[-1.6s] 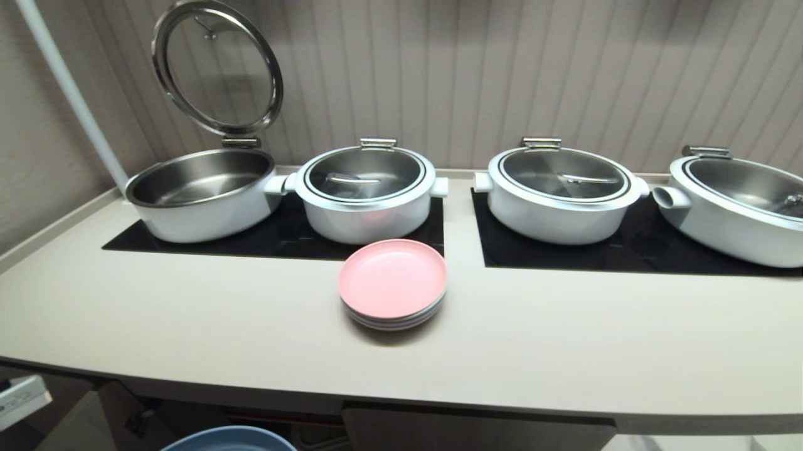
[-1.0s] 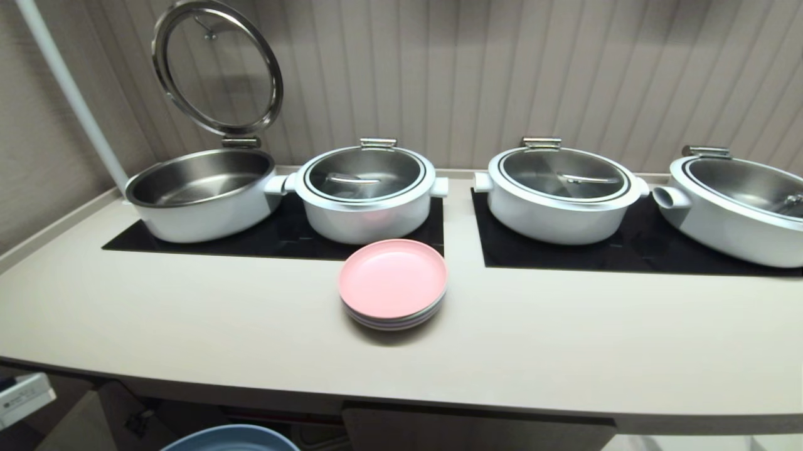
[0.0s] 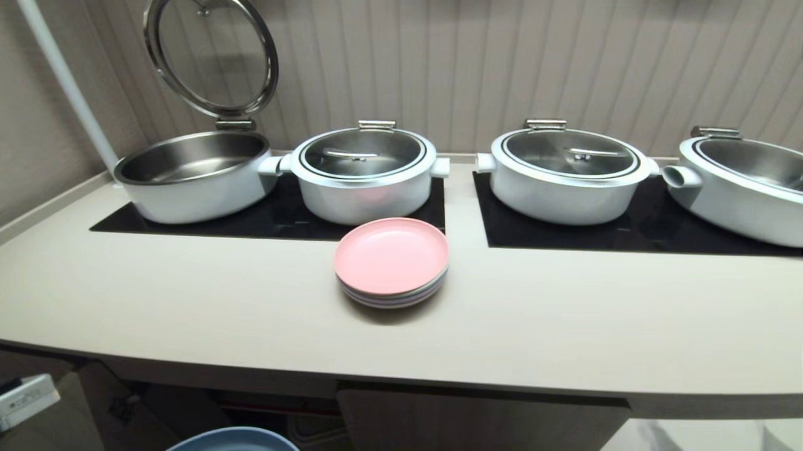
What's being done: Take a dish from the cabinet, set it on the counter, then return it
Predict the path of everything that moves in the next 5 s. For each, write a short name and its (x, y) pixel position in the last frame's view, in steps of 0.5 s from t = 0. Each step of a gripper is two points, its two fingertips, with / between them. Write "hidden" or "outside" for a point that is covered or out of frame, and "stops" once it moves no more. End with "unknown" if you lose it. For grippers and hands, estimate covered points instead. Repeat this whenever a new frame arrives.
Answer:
blue plate: (221, 450) (222, 450) (224, 450) (225, 450) (226, 450) (226, 450) (226, 450) (227, 450) (226, 450) (215, 443) (205, 435)

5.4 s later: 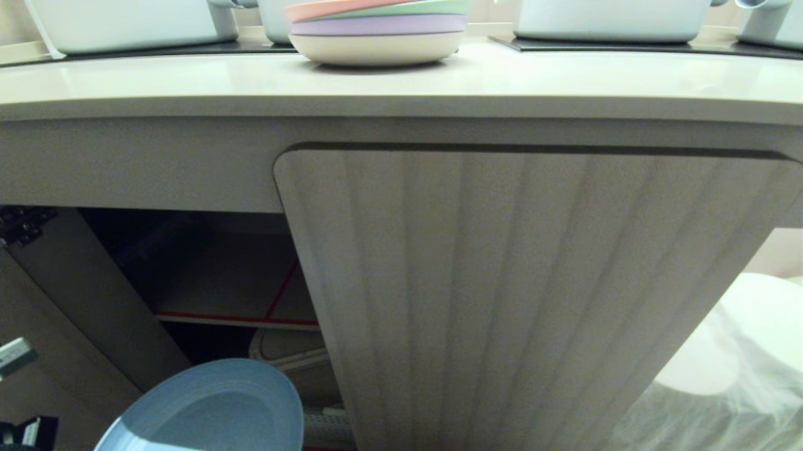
blue plate: (198, 428) (203, 420) (209, 411) (217, 403) (228, 397) (239, 382) (251, 362) (256, 351) (268, 331) (279, 312) (284, 298)
robot's left gripper: outside outside (104, 450)/(108, 448) (117, 442)/(120, 439) (141, 421)/(145, 419) (165, 400)/(168, 399) (177, 382)/(180, 380) (183, 373)/(186, 371) (205, 352)/(207, 350) (218, 335)/(221, 333) (225, 324)/(227, 321)

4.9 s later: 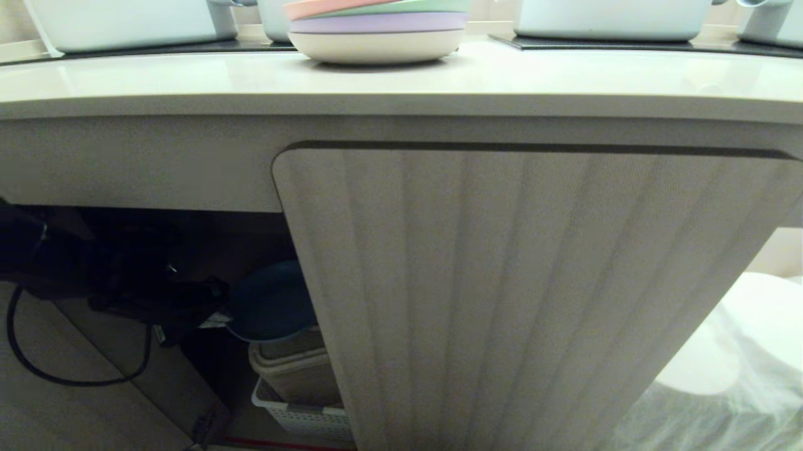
blue plate: (282, 301) (287, 289) (287, 282) (284, 276) stops
robot's left gripper: (223, 325)/(226, 323) (228, 319)/(230, 317) (230, 307)/(233, 305) (231, 301)/(233, 299) (233, 296)/(235, 294) (233, 299)/(235, 297) (233, 299)/(235, 297) (231, 301)/(238, 295) (219, 310)/(248, 284) (214, 313)/(252, 279) (211, 312)/(252, 274)

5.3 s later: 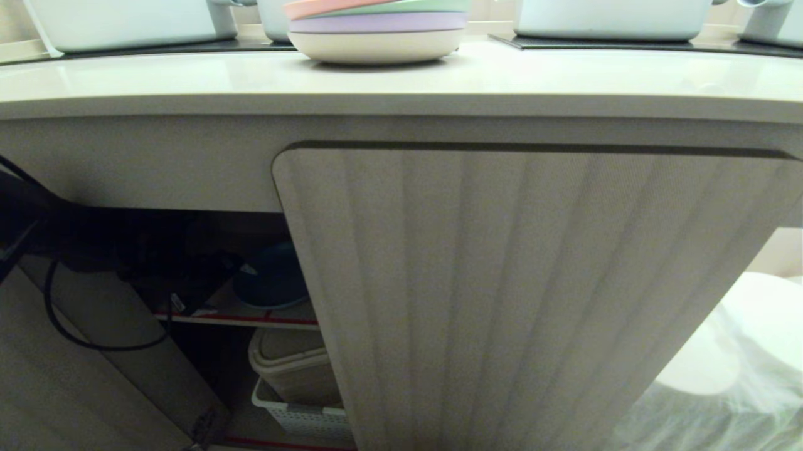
robot's left gripper: (210, 313)/(252, 275) (206, 312)/(250, 273) (208, 300)/(252, 264) (208, 297)/(253, 264) (207, 287)/(256, 264) (205, 278)/(255, 261) (204, 274)/(255, 263) (204, 276)/(256, 265) (218, 271)/(242, 266) (226, 282)/(227, 282) (225, 295)/(227, 295)

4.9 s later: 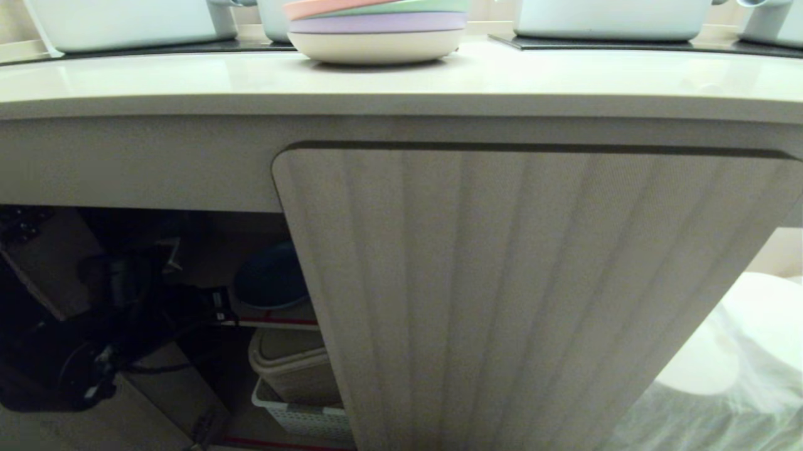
robot's left gripper: (225, 292)/(227, 291) (216, 308)/(218, 308) (200, 318)/(202, 317) (185, 325)/(187, 325) (177, 349)/(179, 349) (157, 376)/(159, 376) (115, 439)/(118, 439) outside outside stops

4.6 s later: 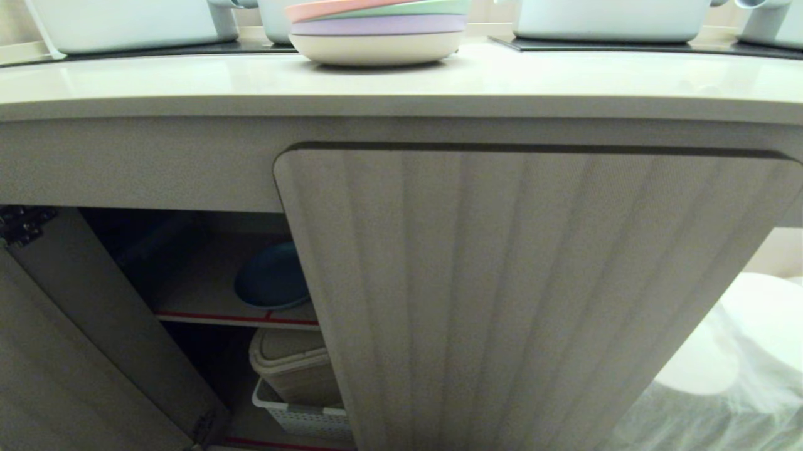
blue plate: (280, 276) (280, 276) (280, 276) (280, 276) (282, 273) (288, 261) (295, 250) (305, 233) (316, 213) (321, 203) (321, 203)

